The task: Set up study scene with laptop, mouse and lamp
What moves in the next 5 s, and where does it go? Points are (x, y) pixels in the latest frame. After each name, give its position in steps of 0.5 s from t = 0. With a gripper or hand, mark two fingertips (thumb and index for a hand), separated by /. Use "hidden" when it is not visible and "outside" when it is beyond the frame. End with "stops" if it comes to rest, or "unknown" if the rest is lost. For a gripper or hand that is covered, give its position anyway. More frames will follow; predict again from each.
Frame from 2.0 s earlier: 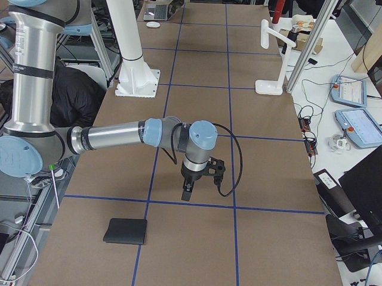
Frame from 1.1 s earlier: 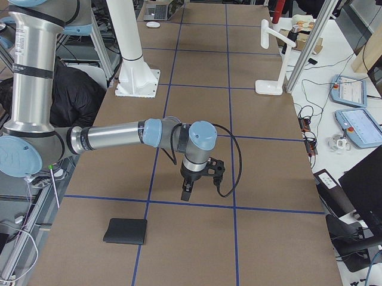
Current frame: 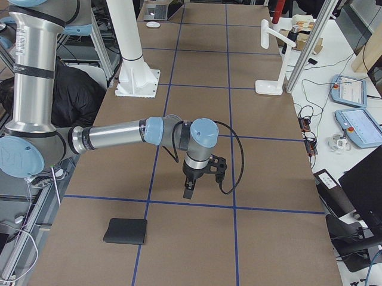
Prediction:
robot's right gripper: (190, 176)/(187, 196) (193, 174)/(190, 194) (195, 173)/(192, 193) (195, 169)/(192, 189) (195, 163)/(191, 184) (195, 161)/(191, 182) (195, 161)/(191, 182) (192, 163)/(188, 183) stops

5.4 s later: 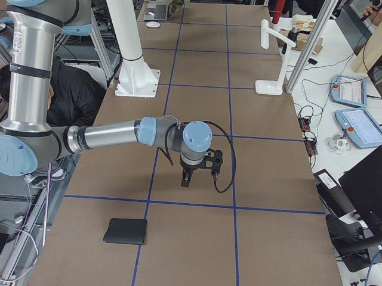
grey laptop: (162, 10) (162, 10) (162, 9) (164, 8) (174, 8) (186, 6) (198, 7) (205, 13) (206, 23) (203, 31) (196, 38)
robot's left gripper: outside outside outside outside outside outside outside outside outside outside (212, 8)/(213, 8)

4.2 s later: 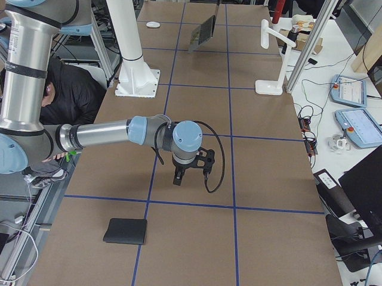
grey laptop: (206, 27) (200, 34) (194, 41) (189, 47) (191, 51) (193, 54) (198, 56) (202, 58) (206, 60) (208, 60) (211, 61)
robot's left gripper: outside (215, 4)/(216, 4) (209, 11)/(210, 12) (204, 20)/(204, 20) (206, 24)/(207, 24) (210, 28)/(210, 28) (214, 32)/(215, 33) (219, 36)/(220, 36) (225, 39)/(226, 39) (230, 41)/(231, 41) (231, 41)/(232, 41)

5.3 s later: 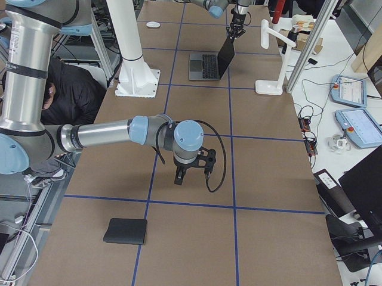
robot's left gripper: (231, 42)/(232, 42) (228, 40)/(229, 40) (224, 38)/(234, 39) (224, 31)/(237, 33) (224, 26)/(237, 28) (224, 25)/(236, 27) (219, 21)/(228, 24) (215, 18)/(224, 22) (215, 18)/(221, 23) (208, 14)/(210, 20) (205, 13)/(206, 19)
robot's right gripper: (185, 159)/(180, 179) (185, 159)/(179, 179) (184, 160)/(179, 180) (186, 159)/(181, 179) (189, 157)/(185, 178) (190, 159)/(186, 180) (183, 170)/(182, 191) (164, 188)/(169, 209) (156, 197)/(165, 217) (153, 201)/(162, 221) (153, 204)/(163, 222)

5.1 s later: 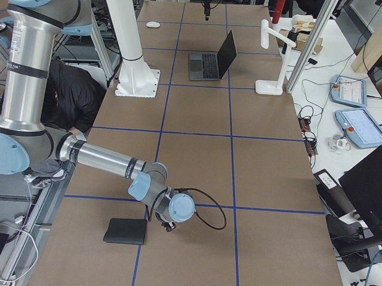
black mouse pad: (125, 231) (125, 231) (125, 231) (125, 231) (125, 231) (125, 231) (124, 231) (121, 231) (124, 226) (126, 221) (129, 216)
robot's right gripper: (153, 205)/(163, 223) (147, 211)/(158, 228) (143, 214)/(153, 231) (140, 215)/(150, 233) (138, 216)/(148, 233) (136, 217)/(145, 235) (132, 220)/(141, 238) (130, 221)/(139, 238) (132, 228)/(133, 231) (134, 228)/(134, 228) (141, 203)/(141, 203)

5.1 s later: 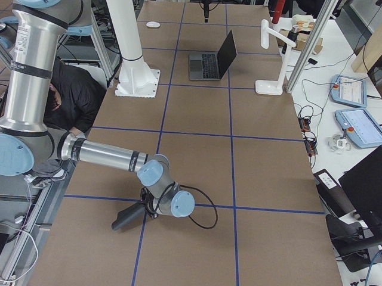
black mouse pad: (130, 216) (150, 192) (166, 169) (180, 147) (185, 129) (190, 110) (194, 104) (198, 105) stops
hand on the left: (51, 91)/(50, 84) outside outside (18, 118)/(10, 116) (17, 119)/(9, 117) (16, 119)/(8, 118) (20, 120)/(17, 122) (25, 120)/(31, 128) (31, 126)/(41, 136) (38, 140)/(45, 148) (44, 154)/(48, 160)
robot's left gripper: (205, 15)/(206, 21) (205, 16)/(206, 22) (205, 16)/(206, 22) (206, 17)/(206, 24) (206, 18)/(206, 25) (207, 19)/(206, 25) (207, 19)/(207, 26) (208, 21)/(208, 27) stops
robot's right gripper: (142, 198)/(142, 198) (157, 178)/(157, 178) (174, 157)/(174, 157) (183, 132)/(183, 132) (184, 103)/(184, 103) (189, 92)/(189, 92) (200, 97)/(200, 97) (204, 96)/(204, 96) (205, 91)/(205, 91) (206, 92)/(206, 92) (208, 93)/(208, 93)

